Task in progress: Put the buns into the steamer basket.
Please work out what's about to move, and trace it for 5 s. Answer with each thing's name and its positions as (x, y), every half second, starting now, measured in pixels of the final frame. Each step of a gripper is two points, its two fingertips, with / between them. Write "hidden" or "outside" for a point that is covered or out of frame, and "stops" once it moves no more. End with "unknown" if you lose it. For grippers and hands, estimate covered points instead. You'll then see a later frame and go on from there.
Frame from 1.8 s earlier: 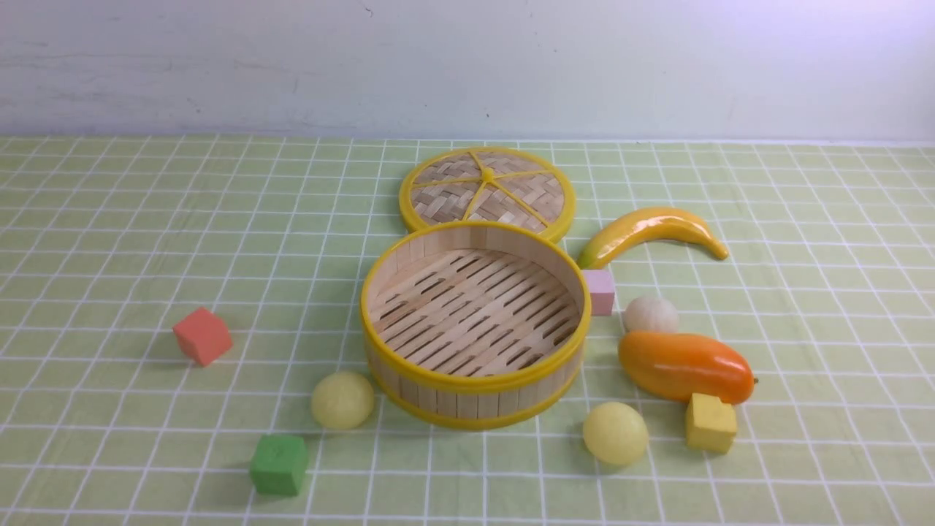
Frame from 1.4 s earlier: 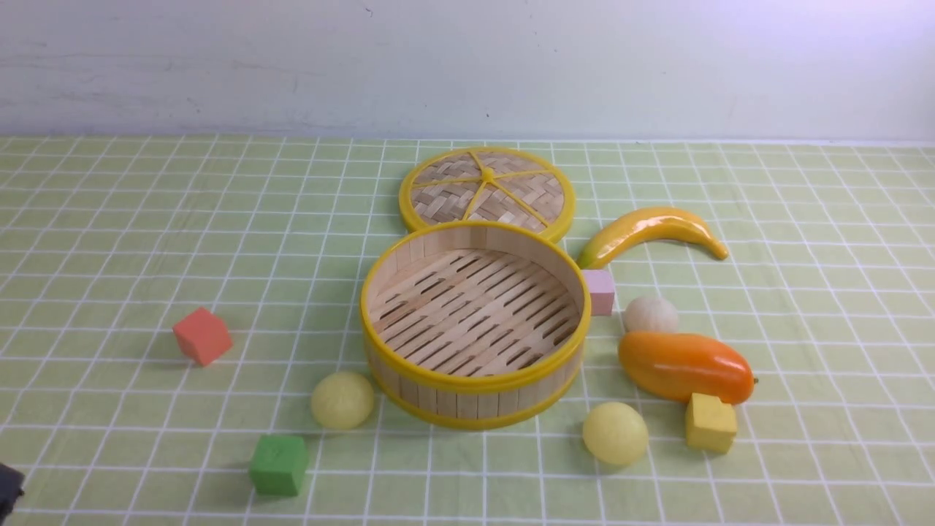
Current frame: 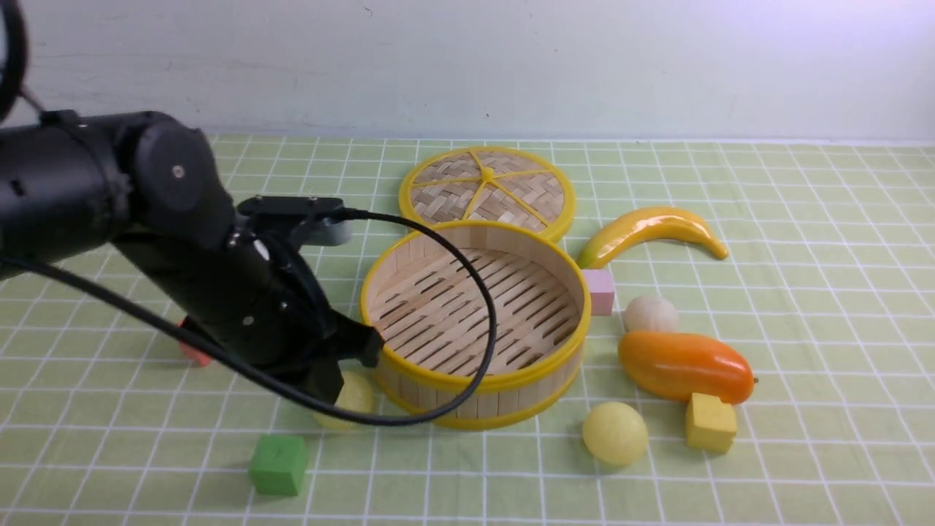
yellow bun: (343, 400) (343, 400) (343, 378) (378, 342) (424, 312) stops
robot's left gripper: (330, 390)/(330, 390) (337, 373)/(363, 382) (347, 392)/(347, 392) (410, 268)/(410, 268) (408, 287)/(439, 295) (333, 189)/(333, 189) (106, 435)/(106, 435) outside outside stops
robot's right gripper: outside outside outside outside outside outside outside outside (757, 435)/(759, 435) (625, 416)/(657, 406) (600, 417)/(632, 408)

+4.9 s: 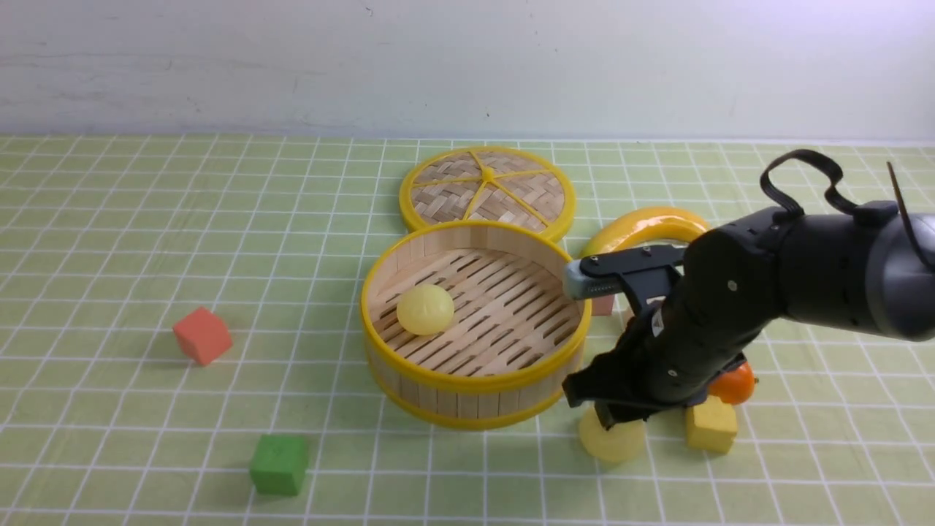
yellow bun: (612, 432) (640, 416) (549, 327) (514, 339) stops
white bun: (650, 319) (650, 319) (650, 319) (650, 319) (653, 315) (659, 306) (635, 293) (498, 269) stops
robot's right gripper: (600, 416)/(635, 406) (626, 397)/(628, 396) (528, 283)/(532, 282) (501, 289)/(539, 284) (655, 283)/(690, 284) (640, 299)/(667, 299) (648, 240)/(651, 240) (497, 250)/(505, 249) (501, 202)/(545, 193) (779, 301)/(780, 300) outside

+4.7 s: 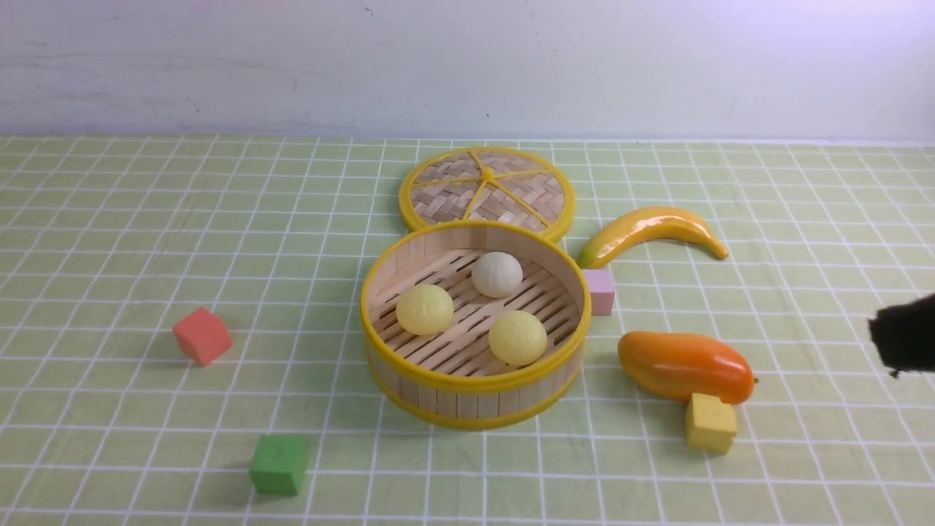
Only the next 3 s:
robot's left gripper: outside outside outside outside (21, 523)/(31, 523) outside outside
robot's right gripper: (874, 333)/(874, 333) outside outside stops

